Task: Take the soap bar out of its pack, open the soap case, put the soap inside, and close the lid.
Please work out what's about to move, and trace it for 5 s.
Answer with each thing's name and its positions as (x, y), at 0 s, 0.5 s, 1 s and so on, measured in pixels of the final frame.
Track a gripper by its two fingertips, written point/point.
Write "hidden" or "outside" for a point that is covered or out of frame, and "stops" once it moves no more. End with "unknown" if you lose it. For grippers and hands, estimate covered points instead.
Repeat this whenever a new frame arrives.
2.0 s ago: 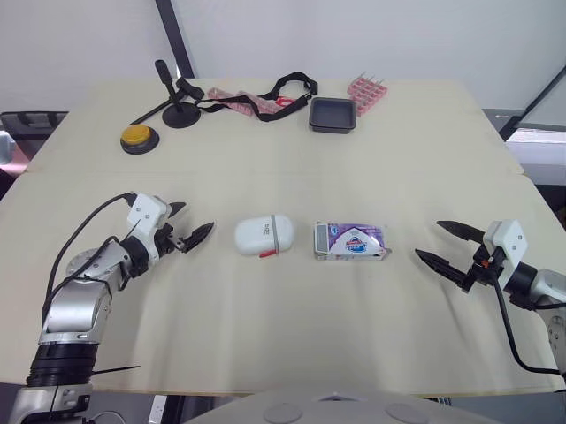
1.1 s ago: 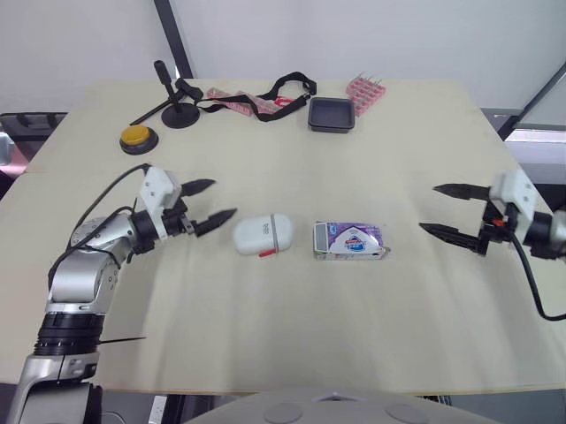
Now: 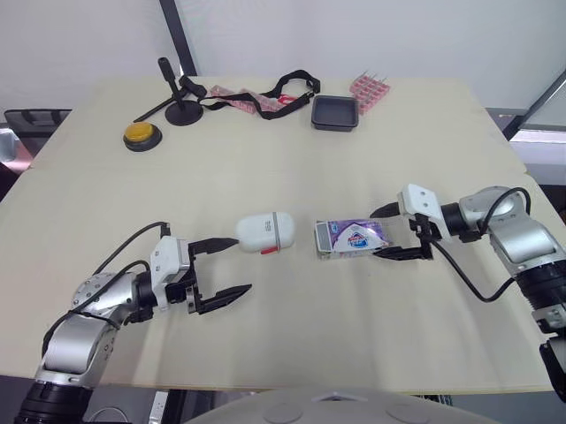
purple and white soap carton: (352, 238) (352, 238) (351, 239) (350, 239) (355, 237) (364, 233) (384, 225) (426, 209) (441, 185) (445, 188) (448, 190)
left gripper: (239, 241)/(252, 284) (240, 239)/(255, 281) (240, 238)/(256, 280) (240, 238)/(256, 278) (240, 237)/(257, 277) (242, 236)/(259, 276) (244, 237)/(261, 275) (245, 235)/(261, 274) (243, 231)/(259, 270) (244, 226)/(259, 265) (245, 221)/(259, 261)
right gripper: (370, 216)/(372, 254) (366, 218)/(370, 259) (367, 220)/(370, 257) (369, 222)/(370, 253) (378, 222)/(377, 249) (388, 217)/(388, 243) (408, 208)/(409, 234) (453, 201)/(447, 223) (463, 193)/(443, 201) (472, 178)/(445, 191) (481, 164)/(446, 180)

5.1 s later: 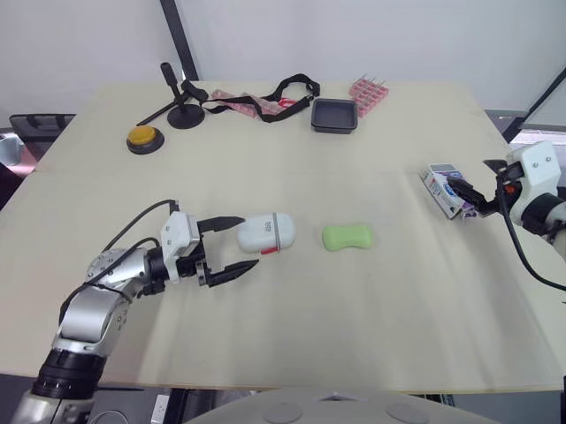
white soap case body with red tab: (258, 234) (259, 233) (260, 232) (261, 232) (263, 233) (265, 233) (276, 232) (285, 233) stops
white soap case lid: (286, 231) (287, 230) (288, 230) (289, 230) (290, 231) (293, 230) (306, 229) (318, 231) (318, 230) (319, 229) (338, 229)
left gripper: (245, 220)/(259, 260) (252, 218)/(262, 256) (258, 216)/(265, 252) (264, 214)/(268, 250) (266, 216)/(270, 254) (269, 215)/(273, 253) (285, 210)/(288, 253) (294, 210)/(297, 256) stops
right gripper: (483, 161)/(447, 178) (447, 186)/(420, 212) (411, 211)/(394, 245) (382, 231)/(373, 271) (383, 231)/(374, 269) (379, 228)/(370, 264) (357, 214)/(350, 239) (328, 225)/(317, 230) (322, 227)/(314, 229) (319, 229)/(313, 228) (338, 228)/(332, 227)

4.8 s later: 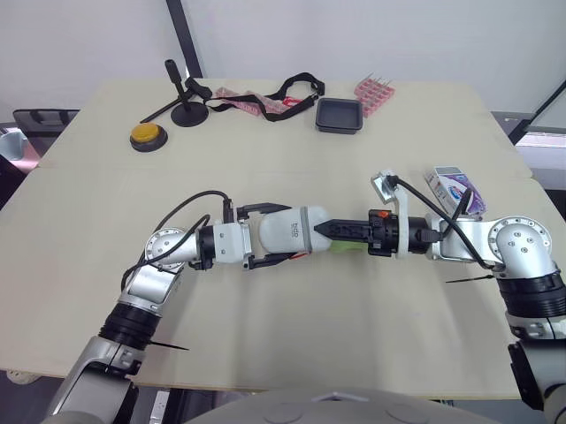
white soap case body with red tab: (285, 231) (282, 232) (281, 233) (280, 234) (279, 234) (276, 229) (275, 223) (274, 227) (250, 228) (240, 229) (235, 230)
white soap case lid: (320, 229) (365, 229) (389, 227) (412, 226) (430, 224) stops
left gripper: (293, 208)/(297, 254) (290, 210)/(294, 255) (288, 211)/(294, 256) (287, 213)/(293, 256) (285, 213)/(290, 255) (281, 209)/(283, 248) (280, 205)/(279, 242) (278, 209)/(275, 245) (253, 210)/(250, 246) (247, 203)/(247, 242) (245, 194)/(250, 238)
right gripper: (319, 229)/(314, 228) (365, 228)/(360, 226) (384, 213)/(376, 224) (403, 199)/(393, 221) (414, 195)/(404, 228) (399, 231)/(392, 272) (388, 258)/(383, 304) (389, 253)/(384, 298) (388, 251)/(382, 295) (386, 241)/(381, 285) (385, 229)/(380, 273)

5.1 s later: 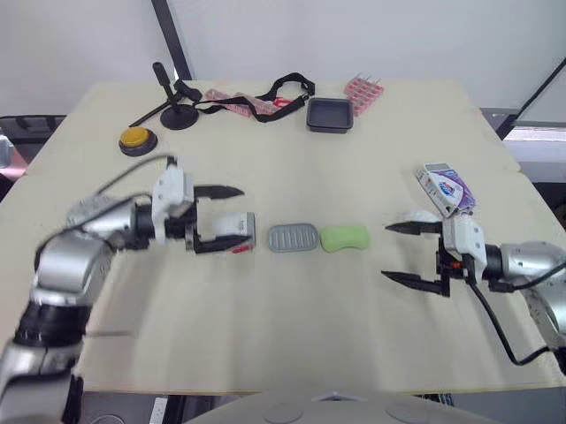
green soap bar: (348, 237) (348, 237) (348, 237) (345, 238) (344, 237) (298, 227) (298, 230) (298, 233) stops
left gripper: (245, 193)/(251, 237) (229, 254)/(242, 300) (247, 259)/(258, 308) (248, 256)/(259, 305) (249, 254)/(261, 302) (245, 242)/(261, 285) (245, 241)/(262, 284) (246, 240)/(262, 283) (243, 234)/(259, 276) (231, 206)/(241, 247) (225, 213)/(225, 252)
right gripper: (385, 227)/(380, 271) (342, 207)/(346, 247) (340, 222)/(342, 259) (336, 225)/(338, 252) (338, 225)/(338, 249) (292, 216)/(293, 238) (292, 208)/(292, 237) (292, 200)/(291, 235) (300, 200)/(298, 239) (342, 227)/(333, 267) (359, 237)/(347, 276)

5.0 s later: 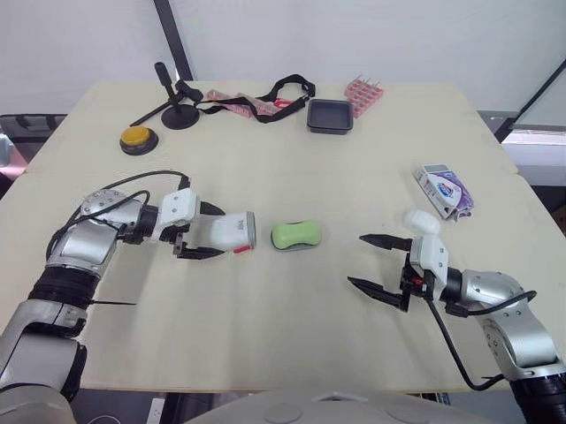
green soap bar: (298, 235) (298, 235) (298, 235) (298, 235) (298, 235) (298, 235) (302, 235) (303, 231) (317, 234) stops
white soap case body with red tab: (233, 231) (236, 229) (238, 228) (237, 228) (239, 231) (241, 232) (242, 234) (245, 234) (254, 235) (272, 236) (285, 236)
gray ribbed soap tray: (297, 238) (297, 238) (297, 238) (297, 238) (297, 238) (297, 238) (301, 238) (302, 234) (316, 236) stops
left gripper: (225, 213)/(225, 252) (237, 211)/(239, 247) (239, 210)/(241, 246) (239, 210)/(241, 246) (242, 214)/(241, 251) (244, 214)/(243, 252) (245, 216)/(243, 254) (247, 215)/(246, 253) (257, 217)/(256, 255) (275, 217)/(273, 256) (287, 216)/(286, 255)
right gripper: (359, 237)/(347, 276) (361, 238)/(349, 278) (361, 237)/(348, 276) (361, 240)/(349, 281) (333, 218)/(328, 261) (302, 217)/(302, 256) (297, 218)/(296, 253) (301, 219)/(300, 247) (315, 221)/(315, 249) stops

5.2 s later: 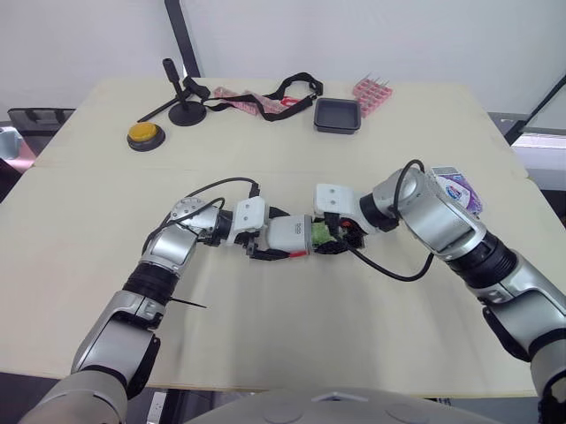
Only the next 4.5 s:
green soap bar: (311, 233) (302, 235) (296, 235) (296, 233) (297, 231) (300, 230) (303, 230) (307, 229) (310, 229) (312, 229)
white soap case body with red tab: (289, 235) (291, 235) (290, 235) (290, 234) (292, 233) (294, 231) (297, 230) (300, 230) (304, 230) (306, 231)
gray ribbed soap tray: (311, 236) (303, 236) (297, 236) (297, 235) (298, 233) (301, 231) (304, 230) (308, 230) (312, 230) (315, 230)
left gripper: (290, 216)/(290, 254) (292, 216)/(292, 255) (292, 216)/(292, 255) (292, 215)/(292, 254) (293, 213)/(293, 252) (297, 211)/(297, 251) (301, 210)/(302, 250) (305, 210)/(306, 251) (309, 210)/(310, 252) (311, 209)/(313, 253)
right gripper: (313, 221)/(313, 251) (326, 216)/(326, 256) (333, 222)/(331, 245) (325, 236)/(323, 241) (323, 237)/(320, 242) (339, 245)/(333, 253) (347, 248)/(338, 258) (335, 245)/(325, 250) (322, 241)/(313, 243) (315, 238)/(306, 238)

